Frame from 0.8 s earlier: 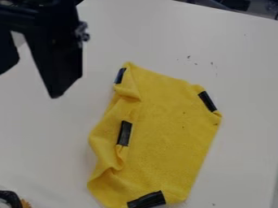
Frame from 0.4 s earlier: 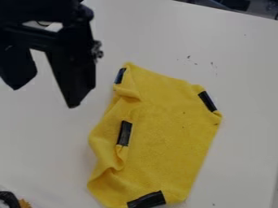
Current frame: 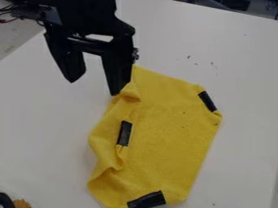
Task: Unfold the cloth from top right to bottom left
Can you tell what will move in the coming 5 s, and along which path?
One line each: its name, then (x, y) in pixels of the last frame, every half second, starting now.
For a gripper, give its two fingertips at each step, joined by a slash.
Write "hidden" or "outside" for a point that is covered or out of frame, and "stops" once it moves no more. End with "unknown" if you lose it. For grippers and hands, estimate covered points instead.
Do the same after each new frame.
yellow cloth with black tape: (153, 137) (153, 137) (153, 137) (153, 137) (153, 137) (153, 137) (153, 137) (153, 137) (148, 136) (137, 134) (131, 134)
black robot gripper: (72, 82)/(114, 95) (109, 110)/(145, 121) (121, 129)/(152, 137) (115, 129)/(146, 136) (113, 131)/(143, 136) (115, 136)/(143, 141) (124, 139)/(132, 141) (123, 124)/(130, 126) (106, 115)/(113, 117) (64, 116)/(71, 117) (42, 126)/(49, 127)

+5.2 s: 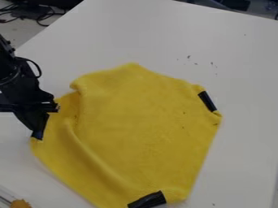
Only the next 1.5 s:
yellow cloth with black tape: (129, 135) (116, 137) (114, 138) (112, 139)
black robot gripper: (35, 131)/(42, 132) (12, 139)/(20, 140) (7, 131)/(14, 135) (1, 123)/(9, 129)

